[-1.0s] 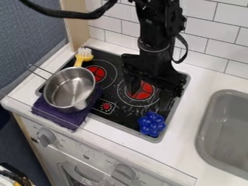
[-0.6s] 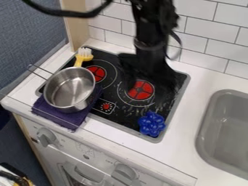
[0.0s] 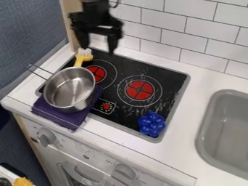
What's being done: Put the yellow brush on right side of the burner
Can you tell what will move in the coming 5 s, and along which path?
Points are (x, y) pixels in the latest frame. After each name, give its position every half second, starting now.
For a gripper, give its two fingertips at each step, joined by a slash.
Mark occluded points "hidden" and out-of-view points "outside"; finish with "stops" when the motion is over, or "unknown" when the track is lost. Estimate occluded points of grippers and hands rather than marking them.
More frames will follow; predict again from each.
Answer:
yellow brush: (80, 61) (80, 61) (80, 61) (81, 62) (89, 62) (110, 60) (131, 59) (148, 60) (154, 72) (160, 84) (164, 86)
black robot gripper: (84, 48)/(112, 53) (69, 56)/(92, 60) (71, 68)/(90, 70) (74, 65)/(91, 68) (82, 64)/(100, 67) (102, 62)/(122, 65) (122, 59)/(143, 62) (139, 59)/(162, 63) (144, 71)/(168, 76) (150, 83)/(174, 89) (152, 79)/(180, 87)

